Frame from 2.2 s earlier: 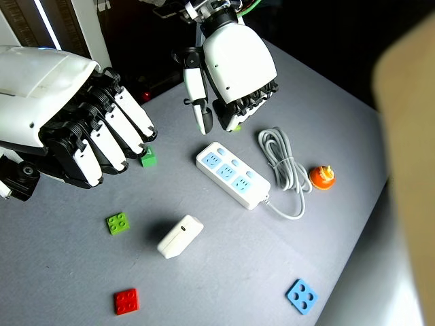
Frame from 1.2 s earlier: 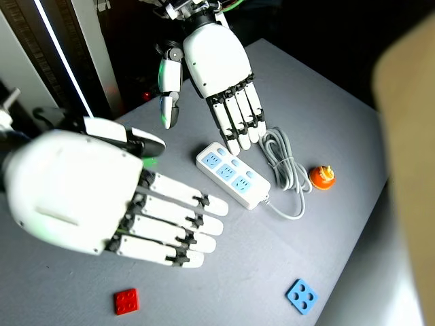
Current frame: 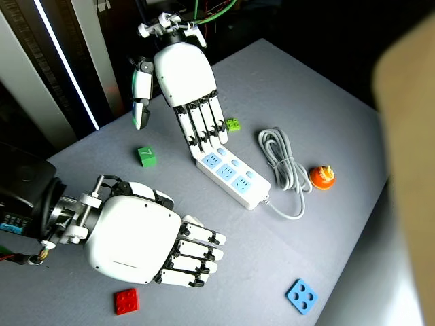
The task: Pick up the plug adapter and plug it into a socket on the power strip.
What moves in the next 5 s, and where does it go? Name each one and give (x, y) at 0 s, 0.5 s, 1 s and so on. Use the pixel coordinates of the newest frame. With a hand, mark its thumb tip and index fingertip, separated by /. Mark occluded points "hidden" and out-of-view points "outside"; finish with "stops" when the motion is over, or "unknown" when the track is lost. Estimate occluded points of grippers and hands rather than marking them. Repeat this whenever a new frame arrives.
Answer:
white plug adapter: (180, 236) (180, 236) (180, 236) (180, 236) (179, 236) (176, 234) (173, 230) hidden hidden (230, 189) (239, 189)
left robot hand: (173, 204)/(225, 240) (179, 207)/(233, 245) (180, 210)/(232, 246) (178, 215)/(227, 251) (179, 219)/(216, 243) (173, 220)/(194, 239) (168, 212)/(192, 231) (173, 190)/(200, 206) (200, 180)/(225, 196) (224, 173)/(246, 188) (232, 175)/(254, 188)
right robot hand: (139, 129)/(198, 159) (151, 135)/(206, 161) (152, 138)/(204, 163) (153, 141)/(204, 167) (150, 139)/(202, 165) (149, 137)/(201, 164) stops

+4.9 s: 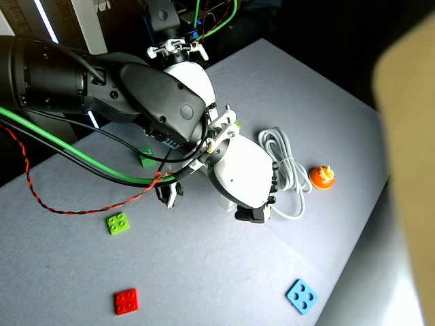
white plug adapter: (238, 191) (243, 182) (241, 182) (243, 181) (243, 185) (242, 184) (242, 184) (242, 183) (242, 184) (243, 187) (247, 194)
left robot hand: (231, 177)/(254, 190) (235, 169)/(257, 181) (233, 169)/(256, 181) (235, 168)/(258, 180) (235, 172)/(257, 183) (234, 171)/(257, 183) (234, 171)/(256, 182) (234, 171)/(256, 182) (234, 171)/(256, 182) (235, 176)/(258, 185) (237, 188)/(262, 191)

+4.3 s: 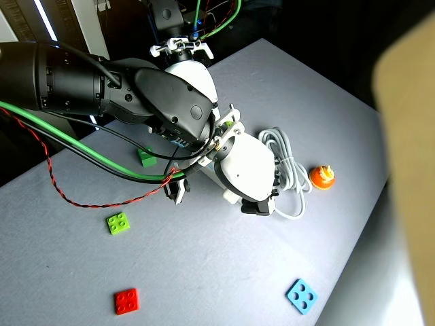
white plug adapter: (242, 184) (246, 191) (249, 198) (254, 199) (269, 201) (240, 190) (233, 173) (236, 173) (239, 177) (241, 181) (248, 176)
left robot hand: (234, 171)/(256, 183) (236, 183)/(261, 189) (239, 196)/(265, 195) (243, 201)/(270, 195) (257, 204)/(286, 198) (227, 192)/(255, 188) (220, 174)/(248, 172) (223, 172)/(251, 172) (226, 173)/(253, 177) (229, 174)/(255, 181) (238, 170)/(262, 177)

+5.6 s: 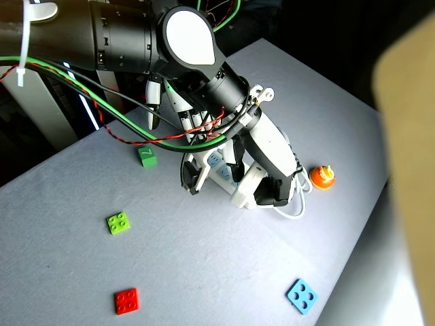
left robot hand: (239, 180)/(262, 185) (241, 177)/(264, 178) (240, 178)/(263, 179) (240, 179)/(262, 181) (238, 175)/(261, 176) stops

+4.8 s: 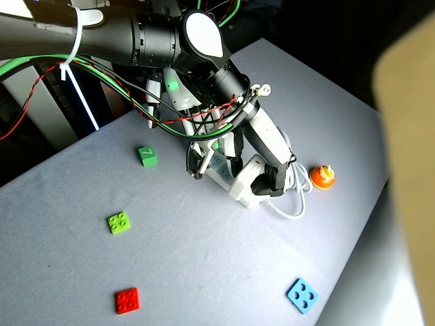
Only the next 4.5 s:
left robot hand: (236, 175)/(260, 177) (235, 177)/(259, 178) (234, 175)/(258, 178) (233, 174)/(258, 178) (233, 169)/(276, 186) (239, 161)/(300, 183) (213, 157)/(278, 179) (159, 162)/(215, 186) (139, 169)/(186, 190) (120, 175)/(157, 193)
right robot hand: (152, 128)/(201, 158) (152, 128)/(201, 157) (152, 128)/(201, 156) (152, 128)/(200, 156) (152, 127)/(200, 155) (155, 125)/(203, 151) (161, 123)/(207, 146) (179, 121)/(219, 140) (209, 120)/(240, 126) (238, 118)/(262, 113)

